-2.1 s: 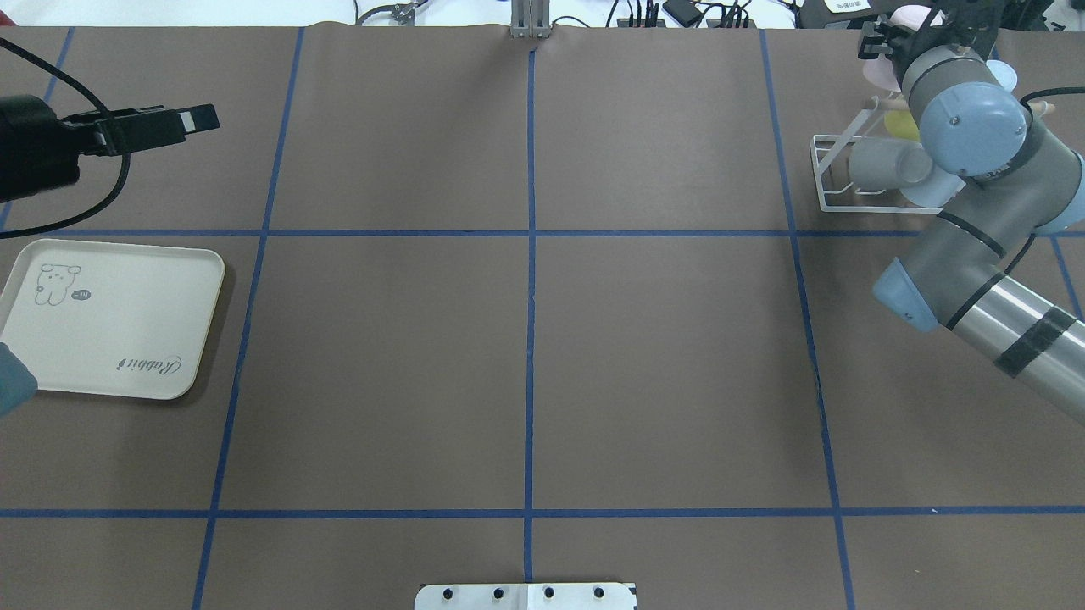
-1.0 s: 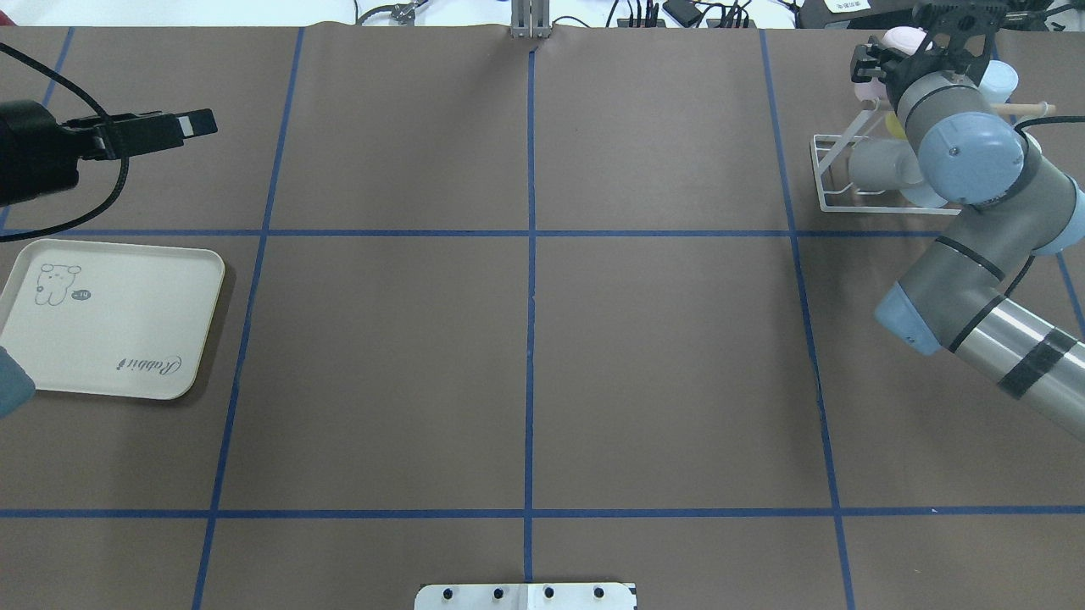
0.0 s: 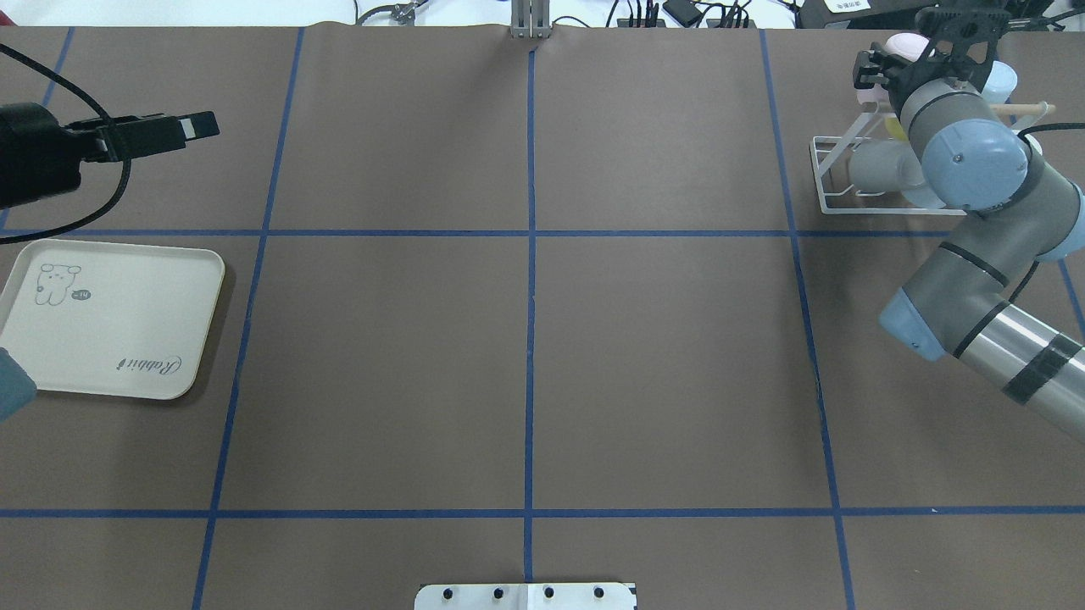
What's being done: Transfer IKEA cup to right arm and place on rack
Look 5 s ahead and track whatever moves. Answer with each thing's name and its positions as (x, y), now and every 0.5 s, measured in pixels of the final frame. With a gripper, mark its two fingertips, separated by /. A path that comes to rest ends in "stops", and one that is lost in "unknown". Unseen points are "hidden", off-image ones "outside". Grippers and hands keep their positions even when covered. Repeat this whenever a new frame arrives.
pink cup: (893, 73) (875, 100) stops
robot's left gripper: (171, 123)/(216, 123) (171, 123)/(216, 123) (165, 120)/(210, 122) (66, 76)/(122, 97) outside outside outside outside outside outside outside
robot's right gripper: (874, 50)/(925, 52) (869, 52)/(938, 54) (881, 29)/(954, 28) (978, 21)/(1057, 13) outside outside outside outside outside outside outside

